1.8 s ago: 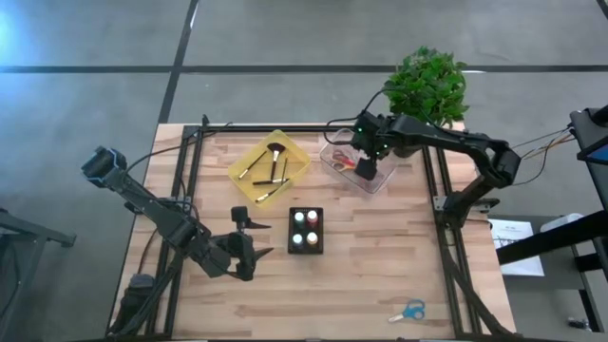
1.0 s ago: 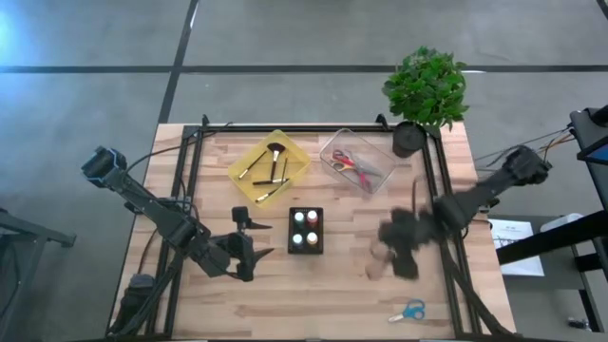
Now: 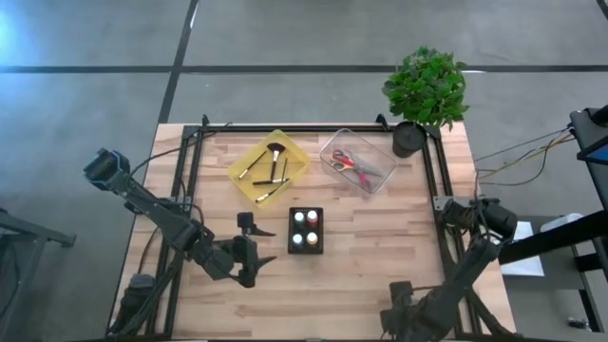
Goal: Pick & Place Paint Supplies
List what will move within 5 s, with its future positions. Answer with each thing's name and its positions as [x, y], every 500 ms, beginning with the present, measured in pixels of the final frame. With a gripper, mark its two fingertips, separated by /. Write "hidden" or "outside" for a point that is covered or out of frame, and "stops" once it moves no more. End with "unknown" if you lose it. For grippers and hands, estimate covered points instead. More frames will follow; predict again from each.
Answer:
robot's right gripper: [399, 329]/[395, 309] [400, 328]/[397, 309] [399, 321]/[398, 314] [399, 318]/[399, 317] [399, 309]/[399, 309] [385, 281]/[385, 281] [358, 205]/[358, 205] [347, 154]/[347, 154] [356, 154]/[356, 154] [356, 161]/[356, 161] [356, 162]/[356, 161]

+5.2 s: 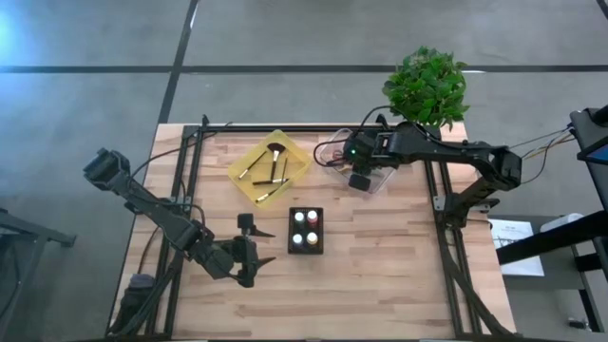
robot's left gripper: [276, 236]/[276, 257] [274, 235]/[274, 256] [269, 244]/[264, 265] [264, 219]/[259, 239] [247, 210]/[243, 229] [239, 196]/[239, 216] stops
robot's right gripper: [355, 164]/[357, 159] [340, 174]/[343, 164] [336, 225]/[335, 214] [341, 250]/[339, 238] [349, 268]/[345, 255] [361, 281]/[356, 269] [364, 259]/[358, 248] [384, 243]/[379, 233] [395, 239]/[390, 229] [398, 242]/[392, 232] [394, 237]/[389, 227]

